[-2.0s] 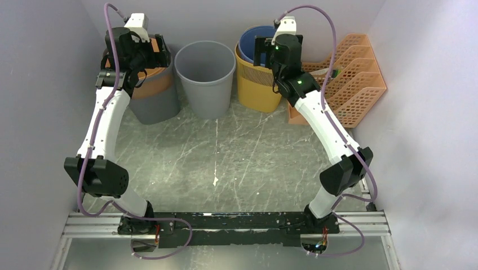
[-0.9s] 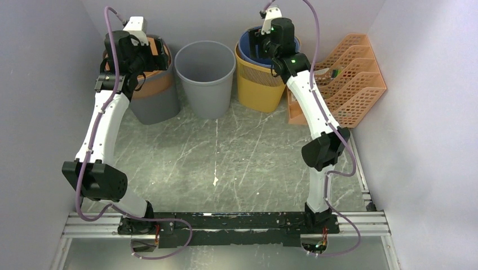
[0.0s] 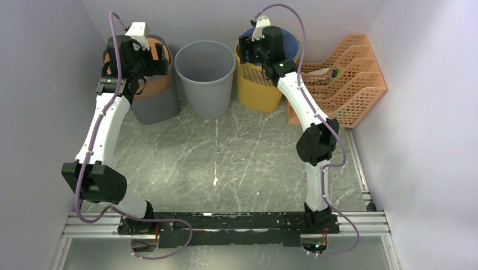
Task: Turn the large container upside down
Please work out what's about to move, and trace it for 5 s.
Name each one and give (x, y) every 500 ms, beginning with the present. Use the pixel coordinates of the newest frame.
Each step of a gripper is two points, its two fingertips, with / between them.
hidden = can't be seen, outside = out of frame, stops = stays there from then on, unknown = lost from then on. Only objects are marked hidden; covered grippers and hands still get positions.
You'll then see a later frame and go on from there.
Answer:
blue plastic bucket: (266, 58) (268, 57) (272, 53) (277, 46) (280, 36) (276, 34) (261, 69) (232, 120) (198, 163) (207, 157) (227, 142)
robot's left gripper: (145, 61)/(167, 62) (144, 61)/(167, 62) (142, 64)/(165, 65) (143, 67)/(166, 69) (141, 68)/(164, 68) (137, 66)/(159, 65) (135, 58)/(158, 58) (137, 58)/(159, 57) (138, 60)/(159, 59) (138, 63)/(160, 63) (136, 64)/(158, 64)
robot's right gripper: (239, 52)/(255, 48) (240, 50)/(253, 47) (245, 49)/(246, 48) (251, 43)/(252, 42) (260, 15)/(262, 15) outside (274, 33)/(276, 32) (233, 111)/(234, 110) (198, 135)/(200, 134) (231, 133)/(232, 133) (258, 124)/(258, 124)

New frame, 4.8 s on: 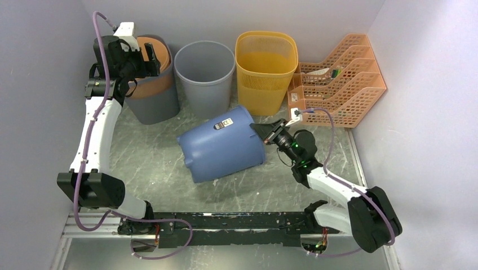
blue plastic bucket: (223, 145) (236, 138) (246, 130) (250, 129) (251, 128) (249, 126) (192, 130) (160, 133) (144, 136) (134, 141) (114, 151)
robot's left gripper: (137, 64)/(159, 63) (133, 62)/(156, 62) (133, 61)/(156, 61) (135, 65)/(158, 65) (137, 71)/(159, 71) (138, 72)/(160, 72) (139, 67)/(162, 68) (140, 67)/(162, 67) (142, 68)/(164, 69) stops
robot's right gripper: (252, 125)/(253, 125) (266, 126)/(266, 126) (275, 148)/(275, 149) (275, 149)/(276, 151) (285, 135)/(291, 138) (276, 129)/(282, 132) (221, 133)/(228, 133) (172, 144)/(178, 143) (181, 135)/(189, 133) (169, 129)/(177, 126) (149, 152)/(155, 147)

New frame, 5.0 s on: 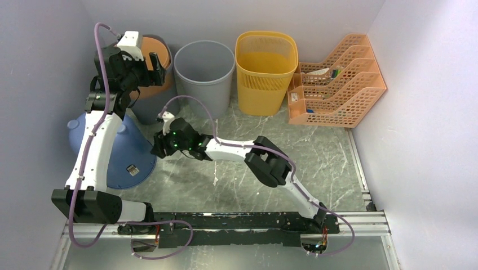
yellow mesh bin: (265, 74) (265, 74) (265, 74) (265, 74) (269, 73) (274, 78) (252, 101) (210, 130) (192, 155) (197, 156) (208, 143)
robot's left gripper: (144, 69)/(166, 71) (145, 71)/(166, 72) (145, 71)/(167, 72) (146, 72)/(167, 73) (146, 75)/(168, 77) (146, 77)/(167, 78) (145, 76)/(166, 78) (133, 58)/(158, 60) (132, 58)/(156, 60) (133, 62)/(157, 63) (134, 64)/(157, 65)
robot's right gripper: (152, 151)/(159, 146) (188, 103)/(199, 97) (224, 66)/(237, 62) (235, 59)/(249, 56) (240, 61)/(248, 60) (248, 65)/(249, 65) (233, 86)/(235, 86) (211, 111)/(213, 111) (212, 134)/(213, 134) (227, 145)/(228, 145) (249, 127)/(250, 127)

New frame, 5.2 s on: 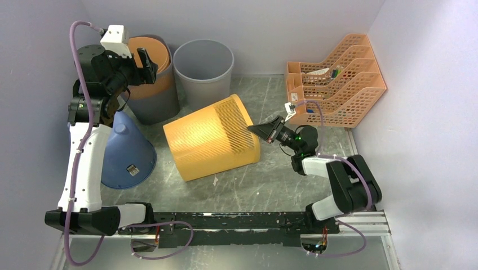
blue plastic bucket: (114, 151) (114, 151) (114, 151) (114, 151) (114, 151) (114, 151) (114, 151) (114, 151) (114, 151) (113, 151) (100, 150)
yellow mesh bin: (213, 138) (200, 147) (204, 146) (216, 124) (221, 124) (228, 125) (232, 128) (232, 128) (227, 128) (193, 131) (162, 133)
robot's right gripper: (248, 128)/(248, 128) (234, 139)/(234, 139) (240, 130)/(240, 130) (261, 137)/(260, 137) (259, 142)/(260, 148) (262, 144)/(263, 151) (270, 136)/(270, 144) (270, 104)/(276, 107) (256, 121)/(272, 122) (228, 136)/(244, 133) (196, 137)/(211, 132)

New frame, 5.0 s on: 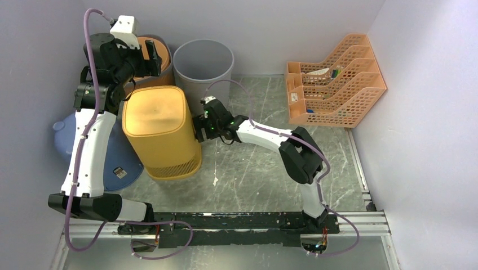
light grey round bin: (204, 77) (204, 77) (204, 77) (204, 77) (204, 80) (213, 90) (230, 100) (238, 104) (242, 105) stops
robot's left gripper: (138, 57)/(162, 59) (140, 60)/(163, 62) (141, 60)/(165, 62) (143, 60)/(166, 62) (144, 62)/(167, 65) (143, 63)/(165, 66) (142, 64)/(165, 66) (143, 67)/(165, 69) (144, 69)/(166, 71) stops
robot's right gripper: (196, 137)/(212, 132) (202, 135)/(219, 128) (221, 98)/(242, 96) (216, 64)/(234, 65) (221, 66)/(235, 68) (240, 69)/(241, 69) (262, 80)/(264, 80) (265, 79)/(278, 79) (240, 90)/(251, 84) (221, 111)/(229, 102) (224, 117)/(230, 110)

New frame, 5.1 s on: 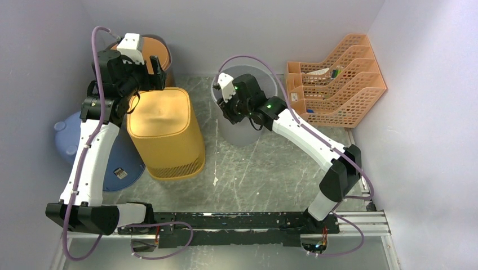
light grey round bin: (243, 104) (252, 98) (237, 90) (241, 99) (246, 101) (256, 101) (253, 100) (239, 101) (228, 108) (238, 108) (238, 108)
robot's left gripper: (144, 72)/(166, 74) (143, 71)/(166, 73) (140, 67)/(164, 69) (139, 64)/(162, 66) (144, 65)/(167, 68) (152, 67)/(175, 71) (159, 68)/(181, 72) (162, 69)/(184, 74) (164, 69)/(186, 74) (169, 70)/(190, 76) (167, 64)/(189, 70)
robot's right gripper: (225, 115)/(229, 111) (241, 91)/(243, 91) (254, 83)/(255, 83) (263, 93)/(263, 94) (278, 96)/(278, 97) (285, 106)/(284, 106) (285, 114)/(285, 115) (264, 115)/(264, 116) (258, 133)/(258, 136) (266, 124)/(266, 127) (272, 94)/(277, 96)

